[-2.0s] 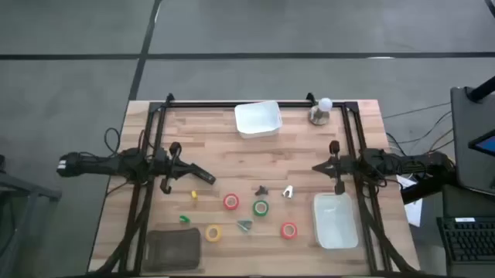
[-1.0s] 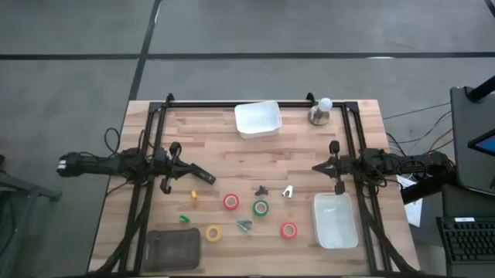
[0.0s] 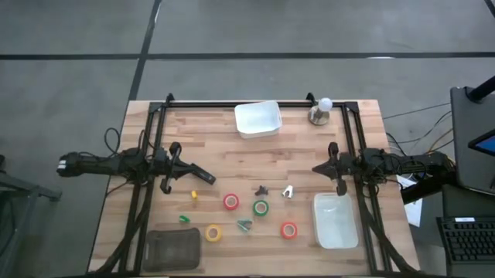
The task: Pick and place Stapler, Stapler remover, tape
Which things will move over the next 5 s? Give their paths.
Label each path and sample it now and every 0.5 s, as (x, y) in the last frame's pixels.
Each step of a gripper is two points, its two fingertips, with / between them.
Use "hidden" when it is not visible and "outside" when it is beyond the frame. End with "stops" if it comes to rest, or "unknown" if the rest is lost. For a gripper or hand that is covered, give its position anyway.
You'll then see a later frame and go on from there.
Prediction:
robot's right gripper: (313, 170)/(313, 170) (314, 168)/(314, 168) (293, 178)/(293, 177) (279, 191)/(278, 183) (281, 194)/(280, 187) (284, 195)/(282, 188) (284, 195)/(282, 190) (284, 194)/(283, 192) (282, 192)/(282, 192) (280, 191)/(280, 191) (296, 206)/(296, 206)

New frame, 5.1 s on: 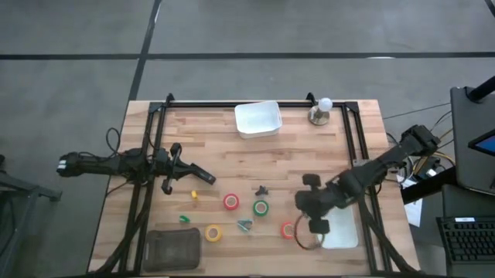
robot's right gripper: (301, 209)/(301, 209) (321, 217)/(321, 217) (326, 215)/(326, 215) (328, 216)/(328, 216) (329, 215)/(329, 215) (329, 215)/(329, 215) (328, 218)/(329, 214) (318, 218)/(318, 213) (296, 210)/(296, 205) (277, 200)/(276, 194) (268, 199)/(266, 191)

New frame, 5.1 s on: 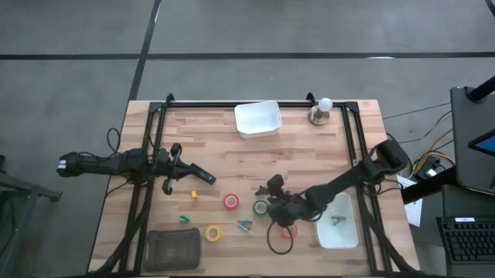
black staple remover: (261, 191) (261, 191) (261, 191) (261, 191) (262, 190) (262, 188) (269, 191) (285, 200) (311, 204) (328, 206) (331, 204)
robot's right gripper: (267, 197)/(264, 190) (263, 194)/(261, 188) (264, 194)/(262, 189) (263, 194)/(262, 191) (263, 192)/(262, 191) (260, 189)/(260, 189) (267, 191)/(267, 191) (289, 197)/(289, 197) (321, 203)/(321, 203) (333, 201)/(333, 201) (333, 201)/(333, 201)

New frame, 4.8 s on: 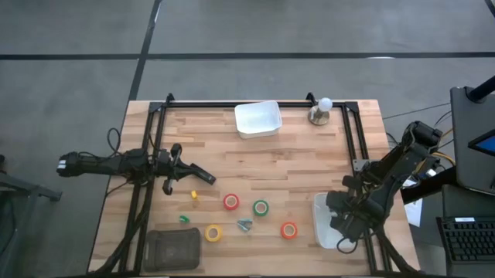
robot's right gripper: (333, 201)/(333, 201) (332, 202)/(332, 201) (331, 205)/(332, 200) (318, 206)/(319, 201) (286, 209)/(287, 205) (259, 212)/(260, 206) (247, 218)/(248, 211) (246, 219)/(247, 212) (247, 221)/(248, 215) stops

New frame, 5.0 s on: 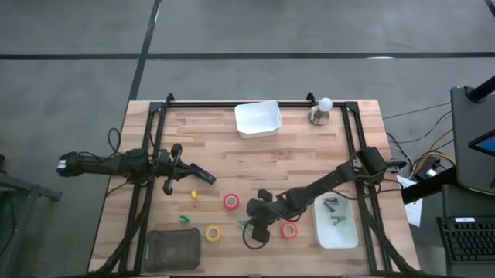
teal staple remover: (244, 225) (245, 225) (247, 224) (265, 218) (283, 213) (309, 208) (324, 207) stops
robot's right gripper: (247, 222)/(248, 217) (247, 223)/(247, 219) (249, 221)/(249, 220) (253, 217)/(253, 217) (279, 211)/(279, 211) (314, 203)/(314, 203) (331, 204)/(331, 204) (335, 205)/(335, 205) (336, 206)/(336, 206) (334, 209)/(336, 206) (325, 207)/(328, 201)

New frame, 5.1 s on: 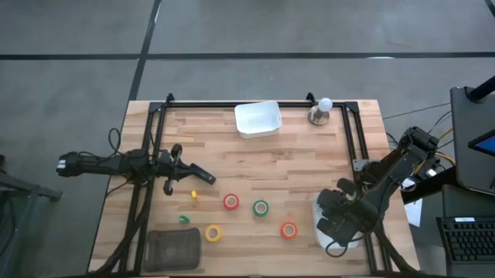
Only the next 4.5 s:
orange-red tape roll: (288, 230) (288, 230) (288, 230) (288, 230) hidden hidden (277, 211) (266, 193) (259, 163) (262, 126)
robot's right gripper: (322, 206)/(325, 200) (298, 222)/(299, 215) (293, 228)/(294, 220) (288, 229)/(288, 221) (288, 226)/(288, 223) (285, 220)/(285, 218) (278, 209)/(278, 207) (266, 188)/(266, 186) (259, 159)/(260, 157) (263, 118)/(264, 116)

